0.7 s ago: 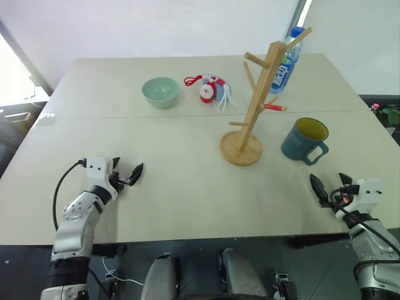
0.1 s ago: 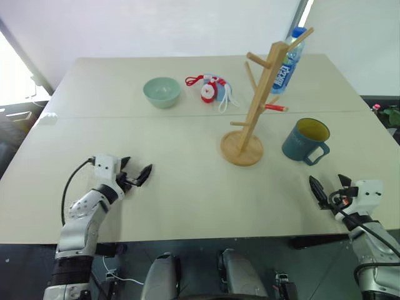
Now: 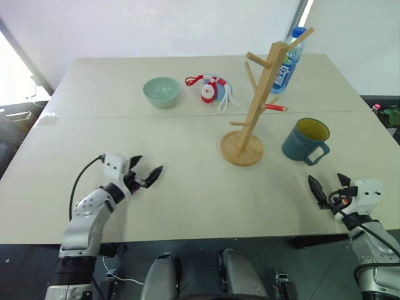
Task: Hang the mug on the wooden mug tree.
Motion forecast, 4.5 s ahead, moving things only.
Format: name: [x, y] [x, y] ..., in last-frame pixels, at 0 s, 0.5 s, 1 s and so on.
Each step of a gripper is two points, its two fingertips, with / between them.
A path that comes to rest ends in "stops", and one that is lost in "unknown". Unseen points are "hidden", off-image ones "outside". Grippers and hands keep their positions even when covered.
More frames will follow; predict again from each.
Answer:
teal mug with yellow interior: [305, 141] [305, 141] [305, 141] [306, 141] [302, 147] [281, 152] [267, 141] [265, 130] [258, 126] [264, 129]
left gripper: [143, 156]/[163, 166] [170, 159]/[188, 177] [198, 162]/[213, 188] [220, 165]/[233, 196] [220, 162]/[233, 193] [212, 156]/[225, 185] [203, 148]/[216, 175] [202, 139]/[216, 166] [204, 129]/[219, 158] [203, 127]/[218, 156]
right gripper: [309, 175]/[337, 173] [310, 168]/[338, 168] [311, 160]/[339, 164] [314, 154]/[337, 159] [315, 152]/[324, 151] [300, 142]/[306, 139] [287, 125]/[293, 122] [285, 115]/[291, 111] [276, 110]/[285, 104] [279, 112]/[297, 95]

